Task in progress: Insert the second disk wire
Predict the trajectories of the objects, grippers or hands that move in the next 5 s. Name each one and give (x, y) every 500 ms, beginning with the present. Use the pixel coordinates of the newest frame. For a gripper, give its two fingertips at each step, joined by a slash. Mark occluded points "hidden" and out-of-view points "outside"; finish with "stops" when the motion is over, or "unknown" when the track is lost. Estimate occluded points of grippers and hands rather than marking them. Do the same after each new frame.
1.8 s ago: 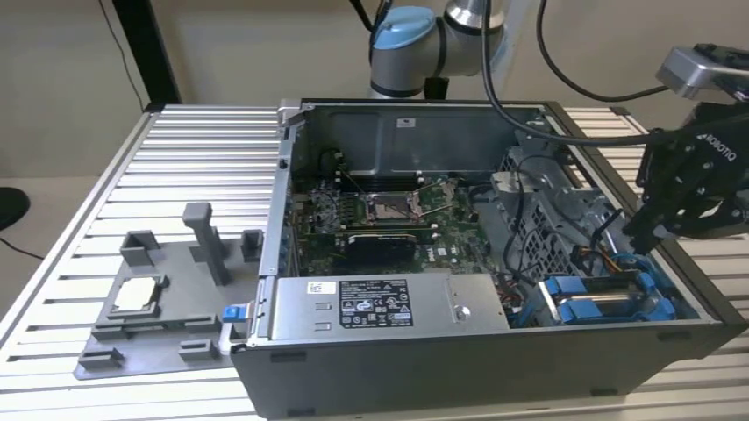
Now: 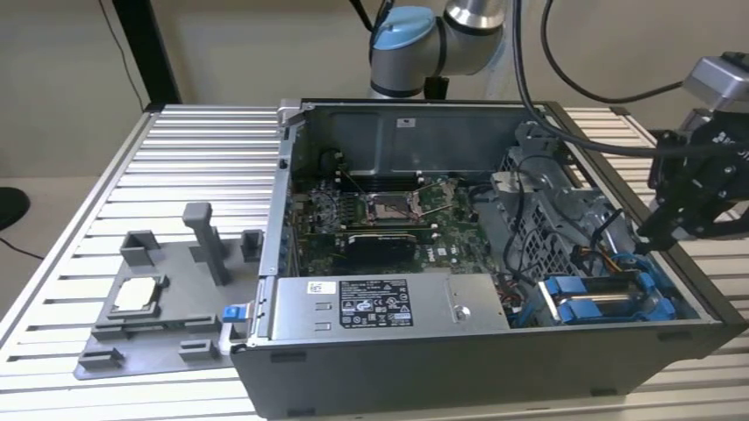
gripper: (634, 201)/(690, 263) (633, 205)/(690, 267) (632, 206)/(689, 268) (631, 207)/(688, 269) (630, 207)/(687, 269) (629, 206)/(686, 268) (628, 205)/(684, 267) (628, 205)/(683, 267) (645, 242)/(645, 242) stops

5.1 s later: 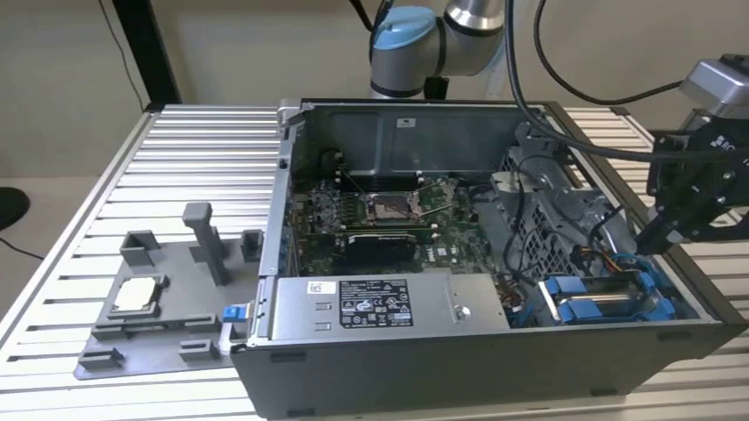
black disk power wire: (613, 225) (610, 227) (606, 230) (603, 233) (600, 235) (597, 237) (594, 239) (594, 242) (594, 244) (592, 244) (589, 240)
gripper: (647, 244)/(647, 244) (644, 249)/(644, 249) (642, 254)/(642, 254) (638, 257)/(638, 257) (630, 259)/(630, 259) (625, 261)/(625, 261) (621, 263)/(621, 263) (620, 264)/(620, 264) (625, 273)/(625, 273) (619, 273)/(619, 273) (609, 262)/(609, 262)

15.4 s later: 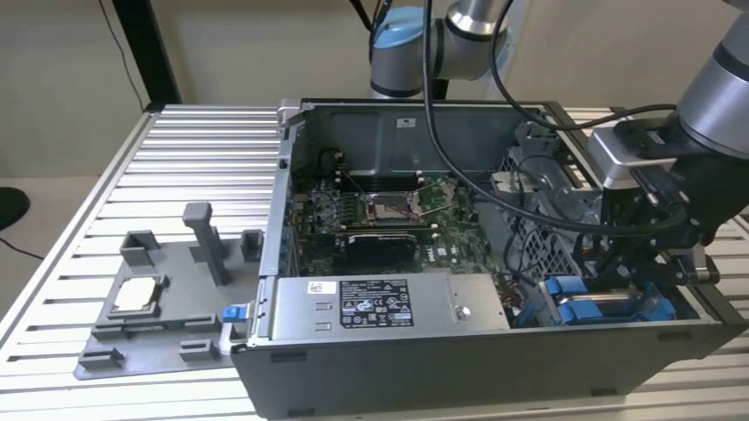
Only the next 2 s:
gripper: (607, 274)/(607, 274) (607, 274)/(607, 274) (595, 232)/(638, 303) (604, 218)/(650, 290) (614, 202)/(665, 275)

